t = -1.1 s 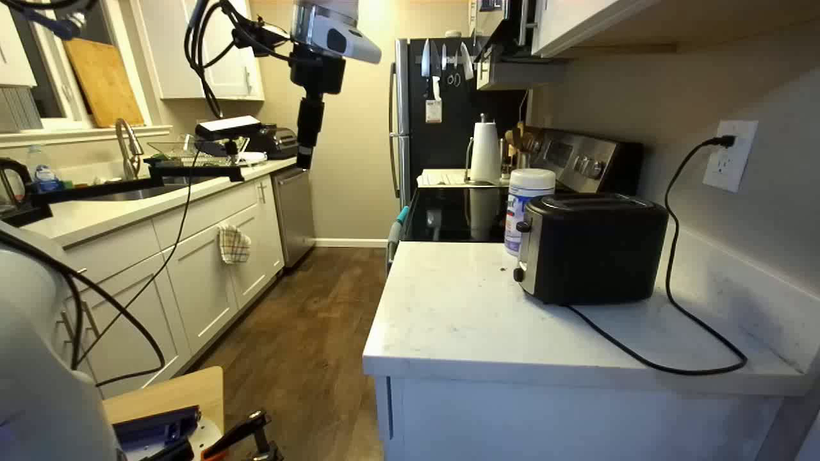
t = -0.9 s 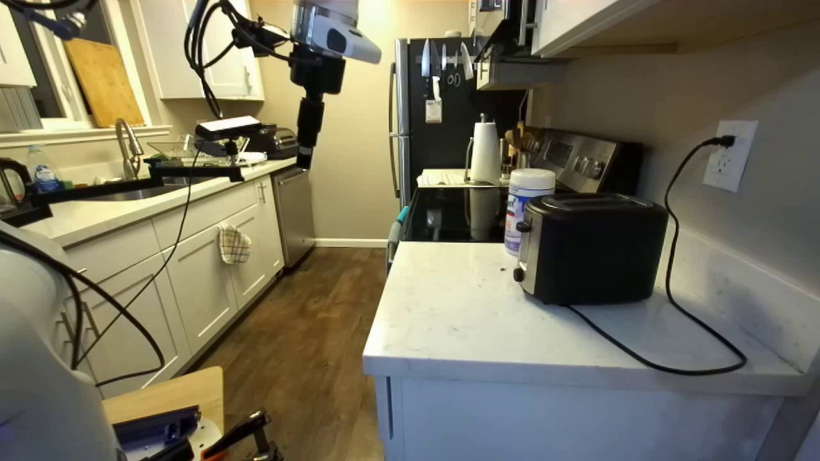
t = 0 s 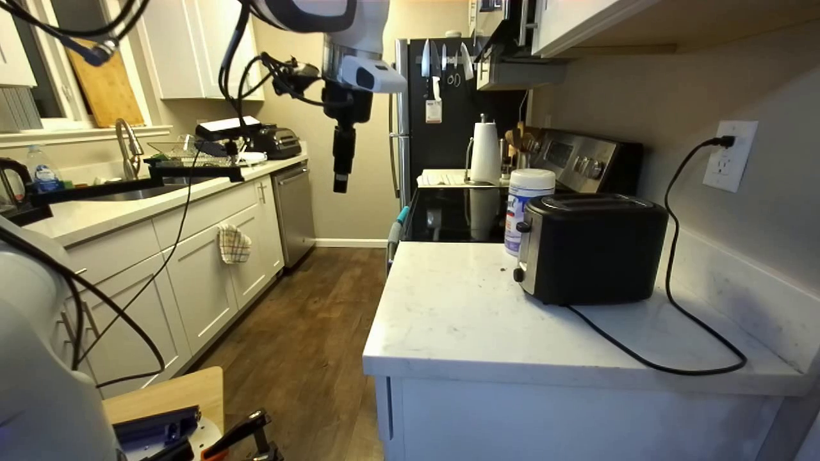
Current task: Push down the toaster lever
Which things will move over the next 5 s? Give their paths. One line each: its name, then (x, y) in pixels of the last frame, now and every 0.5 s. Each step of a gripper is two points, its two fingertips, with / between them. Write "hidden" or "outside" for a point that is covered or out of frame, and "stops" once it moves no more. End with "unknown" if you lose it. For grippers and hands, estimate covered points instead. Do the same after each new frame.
gripper: (340, 192)/(342, 173) (391, 221)/(391, 199) (436, 213)/(433, 190) (460, 213)/(458, 195) (482, 206)/(483, 200) (497, 207)/(497, 207) (507, 220)/(507, 220) (512, 226)/(512, 226) (526, 226)/(526, 226) (527, 223)/(527, 223) (520, 221)/(520, 221)

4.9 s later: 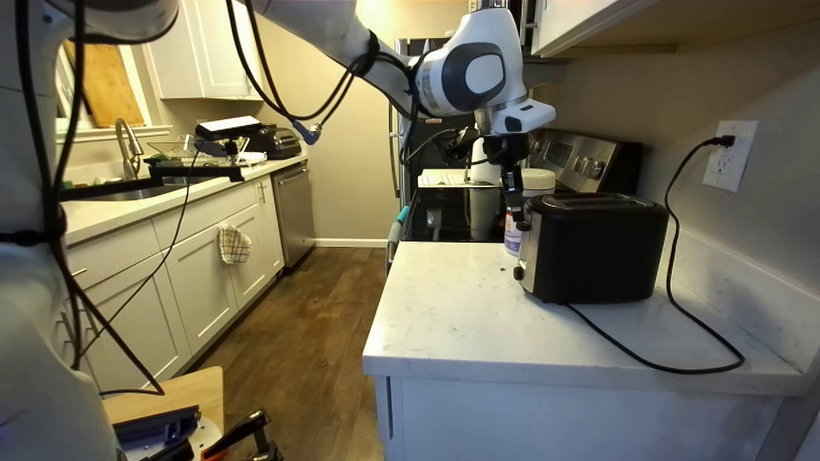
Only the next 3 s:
black toaster lever: (523, 227) (523, 227) (522, 233) (521, 242) (519, 253) stops
gripper: (520, 221)/(520, 221) (522, 223)/(522, 223) (523, 226)/(523, 226) (517, 241)/(517, 241) (512, 252)/(512, 252) (510, 255)/(510, 255) (506, 245)/(506, 244)

